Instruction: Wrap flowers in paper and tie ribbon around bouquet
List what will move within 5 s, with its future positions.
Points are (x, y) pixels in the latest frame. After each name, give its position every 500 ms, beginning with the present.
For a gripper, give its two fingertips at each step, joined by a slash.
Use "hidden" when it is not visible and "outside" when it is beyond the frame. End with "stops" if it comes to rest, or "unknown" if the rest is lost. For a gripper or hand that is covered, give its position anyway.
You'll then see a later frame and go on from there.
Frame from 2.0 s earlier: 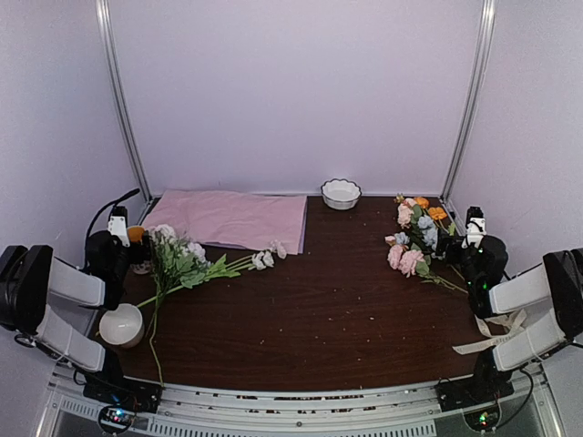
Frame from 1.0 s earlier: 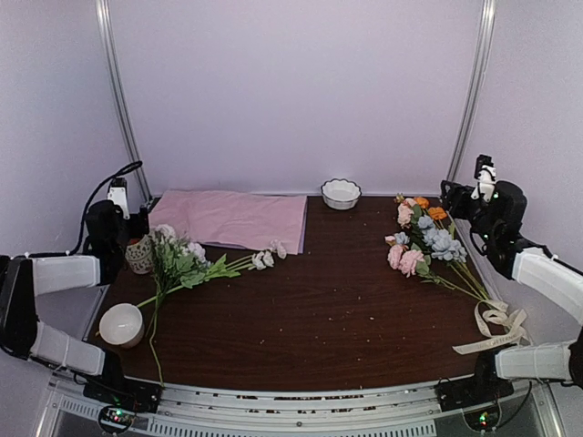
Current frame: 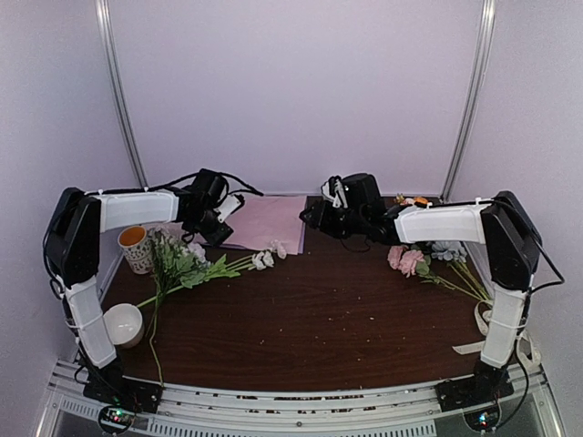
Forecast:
purple and pink wrapping paper: (232, 219) (232, 219) (232, 218) (232, 214) (237, 205) (250, 184) (264, 164) (278, 170) (298, 173) (318, 176) (313, 180)
robot's left gripper: (212, 223)/(226, 238) (226, 234)/(230, 253) (233, 227)/(236, 248) (238, 226)/(239, 237) (234, 202)/(234, 202) (195, 110)/(195, 110) (180, 93)/(180, 93) (178, 100)/(178, 100) (184, 108)/(184, 109) (201, 118)/(202, 118) (196, 84)/(196, 84)
robot's right gripper: (301, 216)/(314, 223) (301, 225)/(315, 231) (306, 219)/(320, 225) (316, 223)/(331, 228) (325, 218)/(341, 222) (354, 192)/(379, 190) (368, 193)/(401, 175) (392, 181)/(426, 153) (390, 173)/(395, 167) (452, 117)/(452, 117) (462, 99)/(462, 99)

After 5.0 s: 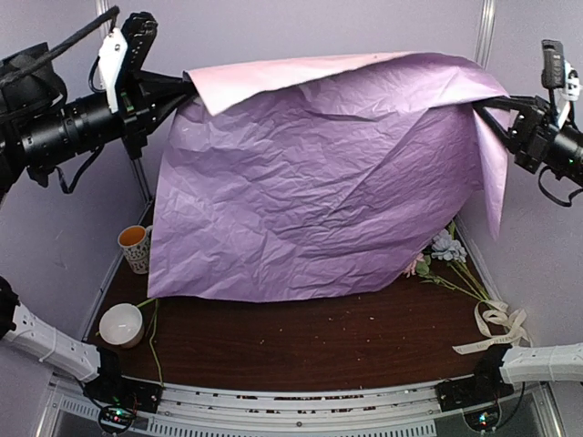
purple and pink wrapping paper: (314, 178) (286, 227) (300, 278) (308, 277) (311, 279) (314, 293) (314, 298) stops
leafy lilac and white flower bunch: hidden hidden (178, 259) (178, 259) (178, 259) (178, 259) (178, 259) (178, 259) (178, 259) (176, 259) (173, 200)
robot's left gripper: (194, 86)/(194, 86) (220, 115)/(220, 115) (253, 189)/(253, 189) (261, 192)/(261, 193) (253, 183)/(267, 195) (182, 187)/(199, 195) (162, 279)/(174, 283) (162, 289)/(170, 291) (155, 281)/(167, 285) (164, 287)/(165, 287) (152, 222)/(152, 222)
robot's right gripper: (468, 100)/(468, 100) (401, 160)/(401, 160) (387, 226)/(387, 226) (391, 229)/(391, 229) (394, 228)/(396, 229) (402, 210)/(426, 214) (376, 223)/(400, 221) (374, 220)/(398, 219) (375, 217)/(398, 216) (375, 220)/(398, 217) (366, 219)/(388, 216)

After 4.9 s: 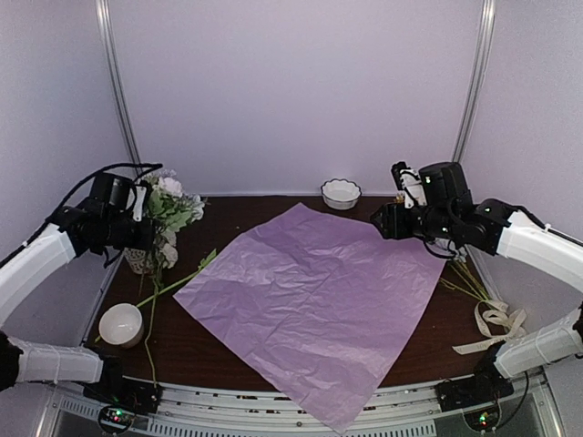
leafy lilac and white flower bunch: (171, 209) (182, 134) (241, 136) (294, 181) (314, 248) stops
white rose stem with bud: (159, 280) (159, 280) (159, 280) (159, 280) (159, 280) (158, 280) (187, 234) (218, 185) (255, 166) (303, 205) (344, 240)
robot's left gripper: (152, 233)/(153, 233) (185, 170)/(185, 170) (248, 175)/(248, 176) (206, 184)/(225, 184) (150, 268)/(170, 266) (155, 285)/(163, 284) (155, 252)/(156, 251) (185, 174)/(186, 174) (256, 164)/(257, 165) (185, 183)/(209, 182) (166, 263)/(182, 266)
robot's right gripper: (371, 219)/(393, 216) (282, 219)/(297, 208) (240, 207)/(246, 204) (287, 227)/(289, 227) (322, 269)/(339, 269) (325, 257)/(343, 255) (327, 253)/(344, 250) (260, 237)/(277, 223) (242, 227)/(247, 224) (313, 236)/(314, 236) (342, 274)/(351, 274)

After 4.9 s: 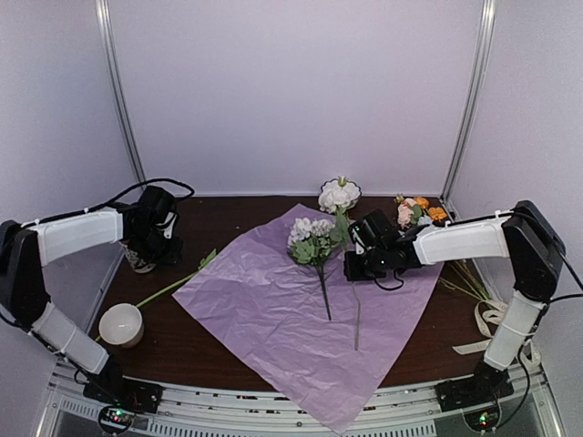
white rose stem with bud: (344, 239) (344, 249) (343, 259) stops
white flowers on long light-green stem: (208, 275) (200, 268) (194, 262) (192, 183) (208, 132) (249, 170) (291, 208) (330, 242) stops
plain white round bowl: (121, 325) (122, 327) (126, 334) (136, 345) (142, 352) stops
robot's left gripper: (164, 258)/(181, 260) (175, 277)/(190, 281) (183, 281)/(185, 282) (174, 204)/(175, 204) (230, 161)/(231, 161) (277, 175)/(278, 175) (247, 224)/(262, 224) (232, 268)/(248, 271) (227, 261)/(244, 266) (228, 250)/(246, 257) (225, 247)/(243, 256)
robot's right gripper: (345, 272)/(348, 272) (341, 270)/(355, 269) (342, 262)/(356, 261) (336, 253)/(350, 250) (267, 254)/(283, 237) (274, 223)/(275, 223) (330, 257)/(331, 257) (355, 254)/(373, 253) (452, 245)/(472, 249) (455, 273)/(468, 272) (467, 265)/(468, 265)

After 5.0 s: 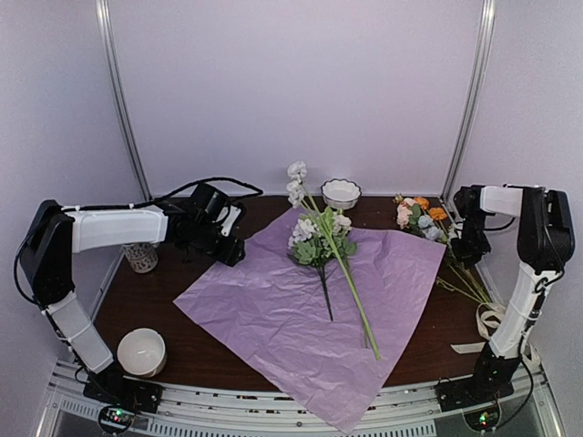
blue flower stem: (446, 249) (463, 177) (425, 146) (317, 183) (297, 233) (287, 249) (282, 251) stops
orange flower stem: (451, 243) (456, 246) (459, 248) (459, 248) (459, 248) (459, 248) (459, 248) (460, 248) (474, 205) (493, 147) (491, 99)
cream ribbon: (498, 328) (491, 324) (486, 322) (486, 322) (486, 322) (486, 322) (486, 322) (486, 322) (483, 321) (477, 320) (473, 319)
robot's left gripper: (225, 248)/(243, 256) (221, 240)/(240, 248) (216, 230)/(235, 238) (210, 231)/(229, 240) (208, 237)/(228, 246) (211, 248)/(230, 257) (211, 242)/(230, 251) (208, 232)/(227, 241) (208, 229)/(228, 239) (207, 227)/(227, 236) (205, 226)/(224, 235)
robot's right gripper: (467, 266)/(467, 266) (490, 206)/(490, 206) (414, 170)/(415, 170) (324, 205)/(325, 205) (310, 245)/(315, 243) (365, 208)/(381, 205) (459, 244)/(474, 246) (462, 257)/(473, 258) (471, 254)/(472, 254) (492, 151)/(493, 151) (483, 122)/(484, 122)

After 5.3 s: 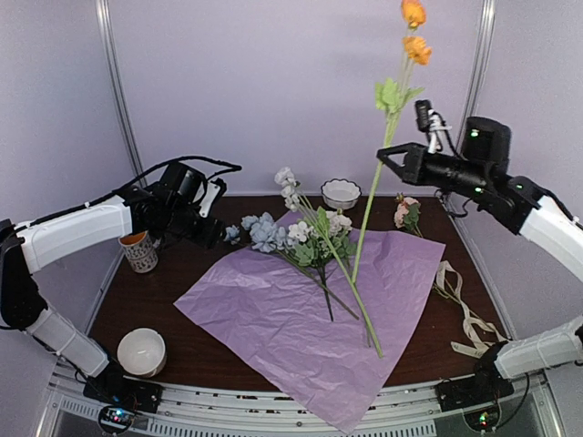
orange flower stem: (392, 115) (312, 229) (310, 244) stops
peach rose stem with bud: (421, 234) (421, 234) (421, 234) (420, 234) (420, 234) (455, 189) (516, 109) (526, 95) (352, 175) (319, 240) (318, 244)
pink peony stem: (419, 269) (419, 269) (419, 269) (419, 269) (419, 269) (424, 265) (431, 259) (437, 279) stops
cream ribbon: (473, 319) (473, 319) (473, 319) (473, 319) (473, 319) (478, 300) (486, 267) (477, 300) stops
robot's left gripper: (205, 226)/(225, 235) (205, 228)/(224, 238) (208, 234)/(227, 244) (209, 237)/(228, 247) (209, 237)/(228, 247) (209, 235)/(228, 245) (209, 234)/(228, 244) (209, 231)/(228, 241) (210, 230)/(230, 239) (210, 237)/(229, 246) (212, 240)/(231, 250)
robot's right gripper: (378, 155)/(379, 155) (309, 244)/(312, 244) (346, 216)/(358, 217) (429, 255)/(441, 256) (429, 253)/(440, 254) (439, 255)/(440, 255) (490, 153)/(491, 153) (491, 132)/(492, 132) (343, 202)/(344, 202) (315, 260)/(324, 259) (352, 213)/(368, 215)

